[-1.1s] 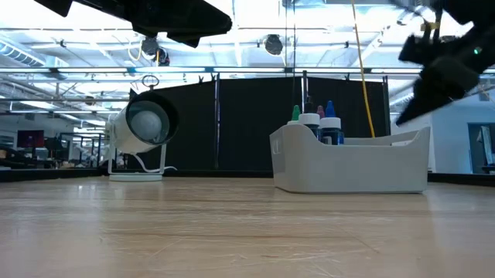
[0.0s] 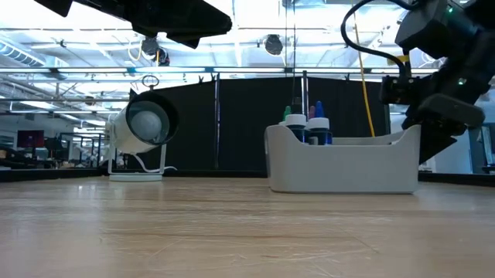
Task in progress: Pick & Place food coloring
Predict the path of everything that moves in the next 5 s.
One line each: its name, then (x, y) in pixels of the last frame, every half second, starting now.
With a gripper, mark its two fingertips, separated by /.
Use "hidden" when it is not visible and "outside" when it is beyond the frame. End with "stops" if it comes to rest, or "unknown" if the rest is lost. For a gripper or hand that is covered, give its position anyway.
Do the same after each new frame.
white plastic bin: (343, 160) (337, 160) (332, 160) (328, 160) stops
robot's left gripper: (234, 26)/(231, 23) (234, 26)/(231, 24) (234, 26)/(231, 24) (239, 48)/(238, 46) (246, 84)/(246, 84) (190, 12)/(189, 12) outside (123, 34)/(123, 34) (123, 43)/(123, 43) (121, 57)/(121, 57) (129, 65)/(125, 62)
robot's right gripper: (402, 177)/(402, 177) (387, 170)/(387, 170) (380, 167)/(380, 167) (375, 128)/(375, 128) (359, 58)/(359, 58) (390, 29)/(390, 29) (399, 32)/(399, 32) (402, 39)/(402, 39) (391, 78)/(391, 78) stops

